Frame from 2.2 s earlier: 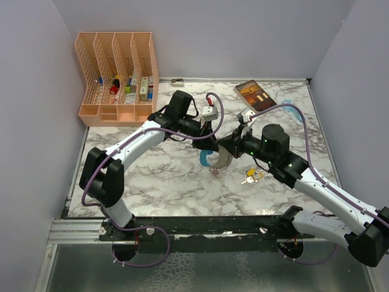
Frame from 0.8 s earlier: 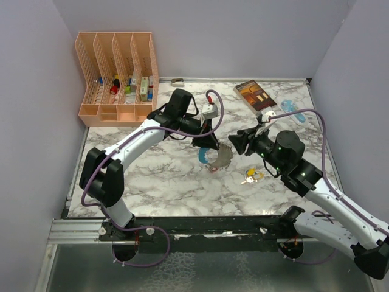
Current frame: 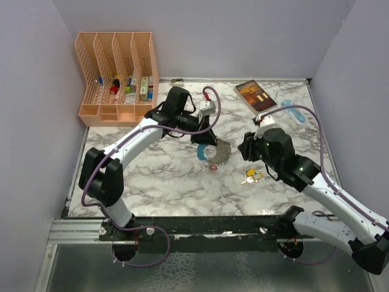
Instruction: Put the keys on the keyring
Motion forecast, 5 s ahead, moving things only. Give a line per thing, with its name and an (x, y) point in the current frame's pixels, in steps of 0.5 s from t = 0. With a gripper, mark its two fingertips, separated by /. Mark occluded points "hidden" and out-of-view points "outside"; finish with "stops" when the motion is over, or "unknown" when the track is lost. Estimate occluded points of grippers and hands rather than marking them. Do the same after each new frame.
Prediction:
metal keyring with blue handle: (213, 152) (210, 153) (209, 155) (208, 157) (208, 158) (208, 159) (208, 160) (207, 163) (207, 166) (208, 170) (209, 171)
red-tagged key: (213, 167) (209, 168) (209, 170) (209, 171) (208, 172) (208, 174) (208, 174) (208, 179) (208, 184) (212, 186) (212, 186)
robot's left gripper: (218, 143)/(218, 143) (215, 144)/(215, 145) (215, 144)/(215, 145) (214, 144)/(214, 144) (214, 145)/(214, 145) (214, 143)/(214, 144) (214, 145)/(214, 145) (213, 149)/(213, 152) (212, 152)/(211, 155) stops
robot's right gripper: (240, 146)/(247, 144) (243, 159)/(250, 159) (221, 144)/(224, 142) (214, 143)/(217, 140) (212, 142)/(215, 139) (211, 142)/(214, 139) (213, 139)/(213, 139) (210, 142)/(210, 141) (210, 147)/(211, 146) (212, 151)/(212, 150) (212, 152)/(212, 151)

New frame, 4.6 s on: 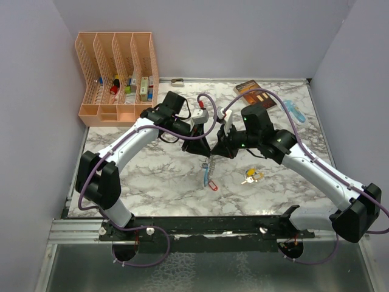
metal keyring with blue handle: (208, 171) (209, 171) (212, 164) (221, 144) (219, 134) (218, 129) (220, 125) stops
red-tagged key: (213, 186) (211, 186) (214, 181) (222, 162) (212, 155) (208, 152) (213, 144) (216, 143) (213, 152) (216, 142) (215, 150)
blue-tagged key: (205, 165) (204, 165) (207, 161) (217, 143) (217, 131) (217, 125) (218, 121) stops
robot's left gripper: (212, 153)/(211, 155) (212, 154)/(212, 154) (213, 154)/(213, 154) (226, 137)/(226, 137) (224, 114)/(224, 114) (225, 106)/(225, 106) (225, 105)/(225, 105) stops
robot's right gripper: (212, 151)/(212, 151) (212, 152)/(213, 151) (227, 142)/(232, 136) (229, 142)/(234, 138) (244, 125)/(249, 123) (242, 101)/(245, 99) (227, 107)/(230, 105) (229, 107)/(233, 105) (233, 105)/(236, 104) (233, 104)/(235, 103) (230, 103)/(232, 102)

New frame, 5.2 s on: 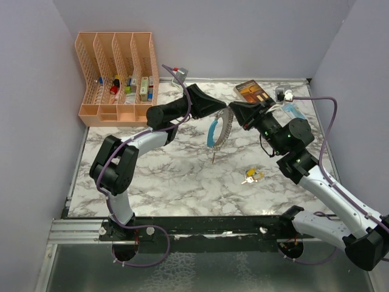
red-tagged key: (213, 158) (216, 150) (216, 143) (215, 149) (212, 141) (211, 141) (213, 145) (216, 146) (216, 147) stops

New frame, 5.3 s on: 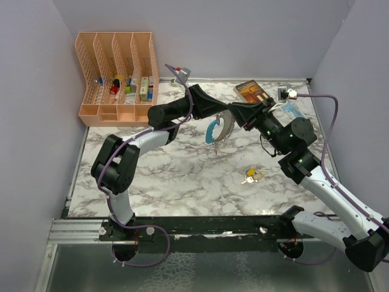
metal keyring with blue handle: (220, 128) (220, 127) (220, 128) (220, 128) (220, 127) (220, 128) (220, 135) (219, 145) (219, 155) (220, 156) (218, 147)
red-tagged key: (216, 151) (216, 146) (218, 147) (215, 148) (216, 148) (215, 150) (215, 156) (215, 165) (215, 175) (218, 177) (216, 170)
blue-tagged key: (218, 120) (218, 121) (218, 122) (219, 122) (218, 121) (218, 121) (217, 128) (216, 137) (218, 148) (218, 150) (215, 141)
robot's left gripper: (227, 105)/(227, 105) (227, 105)/(227, 105) (227, 105)/(227, 105) (227, 106)/(227, 106) (228, 105)/(228, 105) (228, 105)/(228, 105) (229, 112)/(228, 113) (228, 122)/(226, 124) (225, 130)/(225, 130) (224, 133)/(224, 133) (221, 123)/(221, 123)
robot's right gripper: (229, 103)/(232, 102) (227, 104)/(230, 103) (228, 104)/(230, 104) (231, 106)/(232, 106) (230, 106)/(232, 105) (230, 106)/(230, 106) (229, 110)/(230, 109) (229, 118)/(229, 118) (226, 126)/(227, 125) (230, 123)/(234, 119) (238, 115)/(250, 110)

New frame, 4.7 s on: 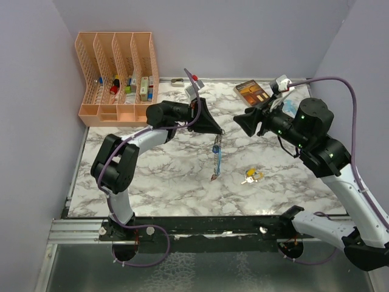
metal keyring with blue handle: (217, 155) (219, 143) (210, 126) (208, 132) (211, 140) (214, 144) (214, 146) (213, 149) stops
red-tagged key: (214, 177) (218, 165) (209, 142) (207, 147) (211, 157) (214, 160) (215, 160) stops
blue-tagged key: (216, 148) (215, 136) (208, 120) (206, 124) (209, 133) (212, 138) (212, 140) (211, 143) stops
robot's left gripper: (222, 130)/(222, 130) (221, 118)/(221, 118) (209, 95)/(209, 95) (207, 110)/(207, 110) (211, 120)/(211, 120) (216, 123)/(216, 124) (216, 126)/(216, 126) (217, 127)/(217, 127) stops
robot's right gripper: (235, 116)/(245, 109) (243, 122)/(255, 119) (250, 148)/(261, 150) (250, 167)/(259, 170) (246, 163)/(254, 165) (245, 166)/(252, 167) (243, 167)/(249, 167) (242, 170)/(246, 170) (244, 171)/(244, 171) (241, 167)/(245, 166) (243, 173)/(246, 173)

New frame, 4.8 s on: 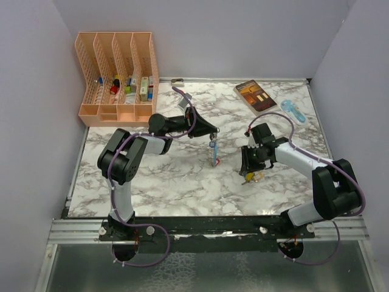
metal keyring with blue handle: (215, 150) (214, 150) (215, 150) (215, 149) (215, 150) (215, 150) (214, 147) (213, 141) (218, 143) (220, 145) (221, 146)
blue-tagged key: (243, 174) (242, 175) (241, 175) (241, 174) (241, 174) (241, 174) (241, 166) (242, 147) (236, 134) (228, 131) (226, 133)
robot's left gripper: (217, 129)/(217, 129) (217, 129)/(217, 129) (218, 129)/(218, 130) (218, 128)/(218, 128) (218, 128)/(218, 129) (218, 129)/(218, 129) (218, 128)/(218, 128) (216, 124)/(216, 125) (222, 123)/(222, 124) (225, 125)/(225, 125) (225, 125)/(225, 125)
robot's right gripper: (242, 172)/(247, 171) (243, 173)/(245, 173) (242, 173)/(243, 173) (242, 161)/(243, 161) (239, 170)/(245, 170) (238, 171)/(244, 171) (241, 170)/(242, 170) (242, 149)/(243, 149) (239, 124)/(240, 124) (230, 123)/(231, 123) (227, 124)/(228, 124)

